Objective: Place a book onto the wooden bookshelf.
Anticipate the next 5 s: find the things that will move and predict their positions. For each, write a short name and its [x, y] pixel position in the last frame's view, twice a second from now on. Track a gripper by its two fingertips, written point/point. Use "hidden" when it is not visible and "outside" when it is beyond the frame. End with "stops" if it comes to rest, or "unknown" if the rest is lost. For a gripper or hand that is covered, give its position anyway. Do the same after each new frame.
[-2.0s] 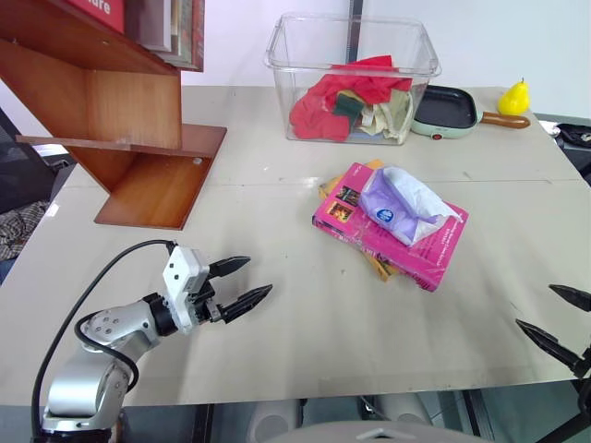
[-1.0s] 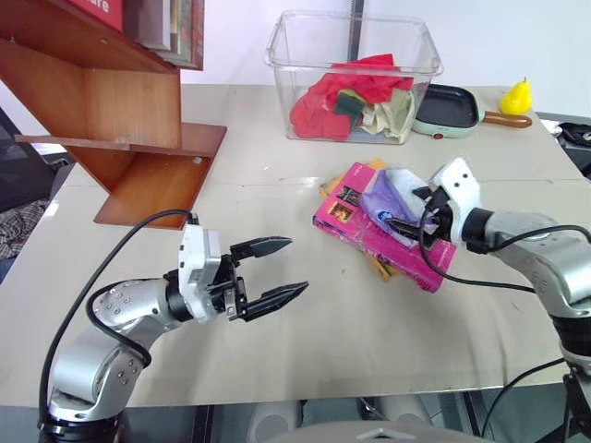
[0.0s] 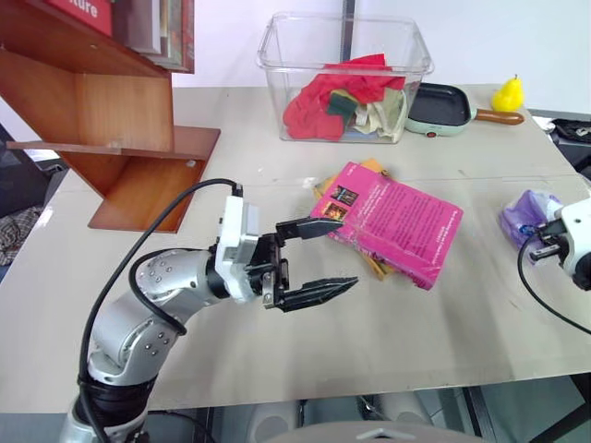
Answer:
purple and white tissue pack: [535, 221] [534, 239] [540, 245] [547, 250] [539, 244] [539, 243] [538, 244] [540, 245] [545, 248] [549, 250] [549, 250]
pink book: [385, 224] [385, 224] [389, 225] [393, 226] [387, 225] [356, 223] [347, 223] [349, 223] [355, 223] [361, 223] [366, 221]
left gripper: [344, 223]/[358, 279] [347, 246]/[361, 312] [319, 254]/[337, 306] [290, 262]/[313, 299] [287, 271]/[313, 310] [281, 271]/[311, 309] [274, 270]/[303, 300] [284, 261]/[306, 280] [312, 237]/[320, 263] [336, 215]/[333, 249] [342, 210]/[337, 235]
right gripper: [523, 227]/[518, 231] [545, 226]/[521, 243] [512, 208]/[497, 220] [479, 191]/[474, 197] [458, 223]/[455, 228] [424, 230]/[422, 236] [455, 231]/[444, 261] [474, 241]/[458, 290] [481, 252]/[462, 304] [489, 259]/[466, 315] [486, 252]/[461, 306]

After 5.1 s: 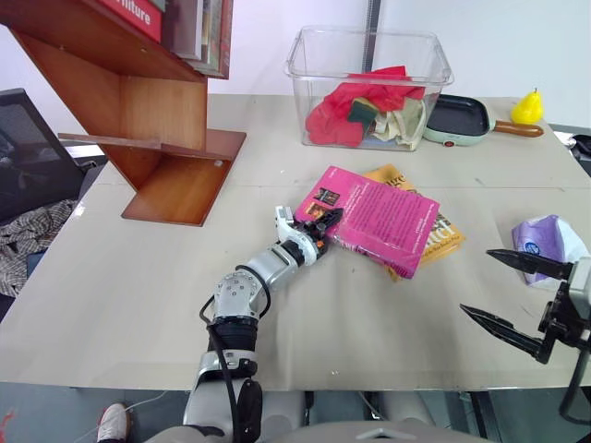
pink book: [368, 221] [366, 220] [356, 173] [344, 115] [268, 63] [129, 74] [118, 94] [116, 109] [109, 128] [105, 124] [105, 124]
left gripper: [344, 209]/[338, 232] [341, 209]/[336, 230] [337, 177]/[330, 184] [332, 137]/[323, 127] [259, 80]/[256, 60] [118, 90]/[118, 66] [139, 113]/[139, 89] [146, 128]/[148, 99] [140, 172]/[140, 94] [198, 149]/[184, 98] [289, 153]/[316, 197]
right gripper: [486, 251]/[460, 305] [472, 234]/[443, 286] [465, 224]/[437, 274] [459, 212]/[431, 263] [446, 183]/[421, 230] [453, 141]/[428, 190] [467, 130]/[436, 188] [472, 128]/[439, 186] [466, 138]/[435, 194] [463, 132]/[434, 187] [471, 157]/[441, 207]

